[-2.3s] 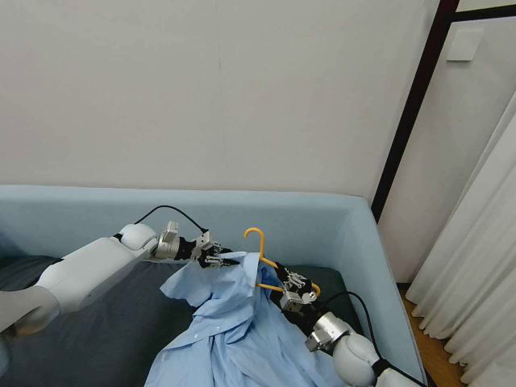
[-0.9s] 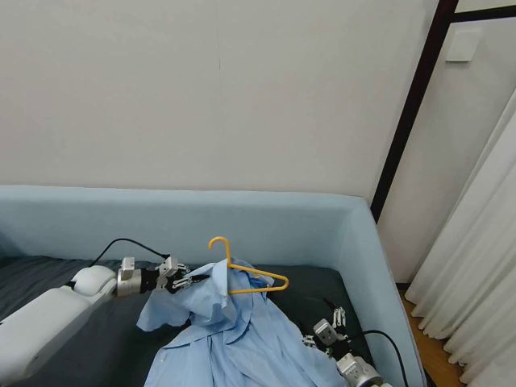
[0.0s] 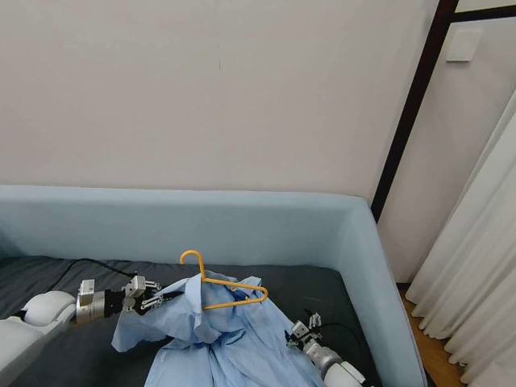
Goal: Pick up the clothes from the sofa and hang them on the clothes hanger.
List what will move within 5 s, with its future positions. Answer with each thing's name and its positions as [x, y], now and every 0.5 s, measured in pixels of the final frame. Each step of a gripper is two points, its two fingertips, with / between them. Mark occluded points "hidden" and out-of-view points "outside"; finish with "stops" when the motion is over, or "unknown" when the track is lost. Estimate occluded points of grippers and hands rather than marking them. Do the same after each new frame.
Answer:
robot's right gripper: [304, 310]/[287, 329] [287, 304]/[272, 325] [276, 312]/[264, 334] [284, 308]/[271, 330] [283, 301]/[269, 322] [293, 299]/[279, 319] [289, 301]/[274, 322] [293, 296]/[278, 316] [289, 295]/[274, 315] [285, 293]/[271, 313] [274, 289]/[261, 309]

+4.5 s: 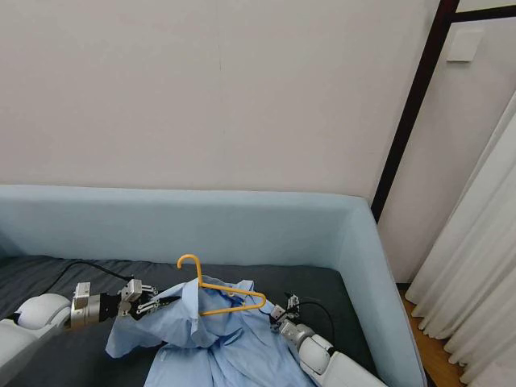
light blue shirt: [220, 342] [219, 342] [218, 342] [218, 342] [222, 340] [228, 334] [227, 323] [231, 311] [236, 300] [240, 285] [242, 265]
orange clothes hanger: [200, 295] [199, 296] [198, 297] [198, 297] [197, 296] [194, 295] [194, 293] [204, 272] [218, 243] [228, 216] [231, 193]
robot's left gripper: [177, 294]/[177, 296] [176, 297]/[176, 300] [175, 298]/[175, 300] [175, 297]/[176, 299] [172, 297]/[173, 299] [173, 295]/[173, 298] [170, 294]/[171, 296] [175, 281]/[176, 283] [198, 260]/[199, 262] [206, 214]/[207, 215] [191, 169]/[192, 171]
robot's right gripper: [285, 294]/[271, 313] [275, 289]/[262, 310] [270, 294]/[263, 306] [268, 305]/[268, 305] [277, 293]/[277, 294] [277, 259]/[277, 259] [296, 220]/[296, 220] [300, 213]/[300, 213] [290, 203]/[290, 203] [289, 223]/[289, 223] [288, 264]/[288, 264]

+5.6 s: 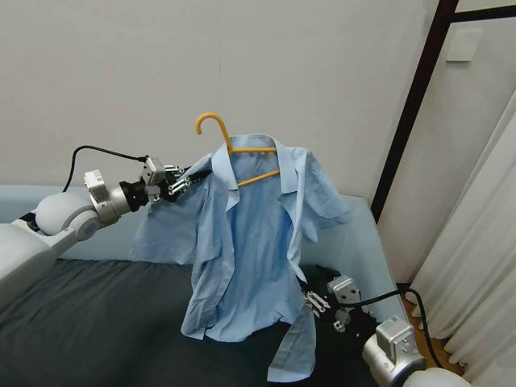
light blue shirt: [246, 240] [255, 235] [268, 248] [280, 252] [280, 250] [286, 248] [292, 246] [292, 246] [292, 252] [292, 261] [293, 269]
orange clothes hanger: [235, 164] [244, 159] [272, 185] [289, 191] [288, 187] [295, 188] [303, 189] [301, 190] [300, 199] [299, 211] [298, 224]
robot's left gripper: [207, 168]/[208, 170] [218, 165]/[219, 167] [246, 188]/[247, 190] [260, 194]/[261, 196] [258, 189]/[260, 191] [263, 195]/[264, 197] [274, 191]/[275, 193] [271, 193]/[272, 195] [265, 192]/[266, 194] [252, 197]/[253, 199] [265, 221]/[265, 223]
robot's right gripper: [321, 268]/[302, 277] [339, 270]/[302, 288] [345, 201]/[307, 215] [349, 202]/[321, 212] [346, 204]/[339, 207] [328, 201]/[328, 201] [312, 221]/[312, 221] [310, 230]/[309, 231] [320, 241]/[300, 255] [351, 202]/[319, 228] [355, 212]/[330, 238]

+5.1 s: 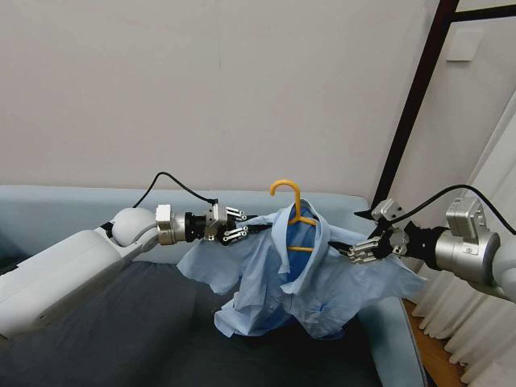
light blue shirt: [293, 271] [299, 276] [304, 282] [307, 277] [311, 270] [313, 267] [315, 270] [319, 268] [326, 260] [335, 252] [344, 247]
orange clothes hanger: [298, 227] [299, 232] [301, 238] [304, 228] [309, 214] [312, 207] [315, 210] [320, 205] [327, 194] [333, 181] [338, 166]
robot's left gripper: [269, 223]/[270, 225] [275, 227]/[276, 230] [272, 229]/[273, 232] [256, 211]/[259, 228] [250, 197]/[267, 230] [265, 216]/[291, 241] [275, 216]/[291, 230] [278, 218]/[279, 219] [277, 212]/[277, 212] [289, 217]/[290, 217] [296, 194]/[300, 197]
robot's right gripper: [356, 218]/[332, 244] [351, 234]/[338, 251] [339, 251]/[337, 254] [335, 249]/[333, 251] [336, 229]/[334, 230] [339, 227]/[337, 228] [343, 231]/[340, 232] [346, 227]/[344, 228] [356, 203]/[354, 204] [358, 194]/[356, 194] [352, 164]/[349, 165]

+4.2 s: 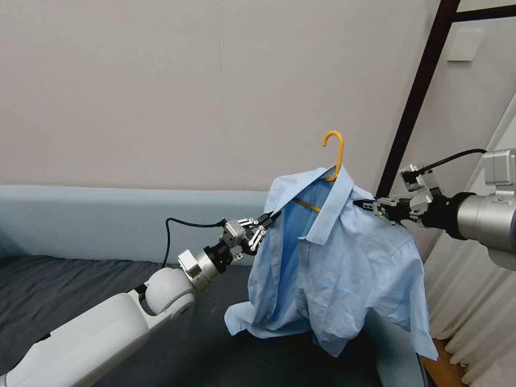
light blue shirt: [330, 256] [338, 250] [347, 244] [356, 239] [358, 239] [360, 239] [383, 224] [415, 202] [417, 191] [421, 170] [422, 159]
orange clothes hanger: [330, 190] [335, 175] [340, 160] [345, 145] [360, 148] [375, 151] [414, 138] [459, 118] [460, 102] [460, 72] [460, 59]
robot's left gripper: [279, 213]/[279, 213] [294, 216]/[294, 216] [297, 175]/[298, 175] [291, 197]/[296, 200] [229, 222]/[252, 229] [181, 257]/[215, 261] [183, 284]/[218, 283] [177, 288]/[213, 287] [177, 289]/[212, 288] [174, 289]/[210, 288] [168, 289]/[205, 289]
robot's right gripper: [361, 199]/[358, 199] [355, 190]/[353, 191] [370, 144]/[367, 144] [376, 157]/[374, 158] [381, 169]/[378, 170] [375, 174]/[372, 174] [451, 138]/[448, 137] [490, 133]/[486, 134] [480, 110]/[476, 111] [481, 64]/[477, 65] [479, 58]/[475, 59]

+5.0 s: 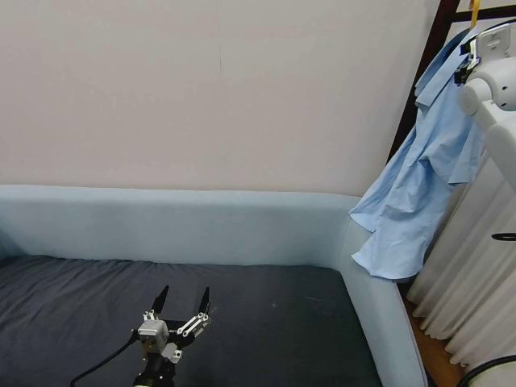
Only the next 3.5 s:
orange clothes hanger: [460, 59] [458, 60] [456, 61] [455, 62] [455, 62] [451, 64] stops
robot's left gripper: [168, 289]/[205, 289] [169, 288]/[207, 291] [165, 288]/[203, 290] [166, 289]/[204, 291] [168, 291]/[206, 294] [175, 297]/[212, 300] [184, 304]/[221, 307] [178, 310]/[216, 315]
robot's right gripper: [479, 58]/[475, 59] [480, 51]/[476, 52] [468, 63]/[464, 64] [463, 70]/[452, 72] [504, 51]/[463, 59] [447, 88]/[402, 92] [426, 226]/[384, 226] [438, 317]/[387, 314]

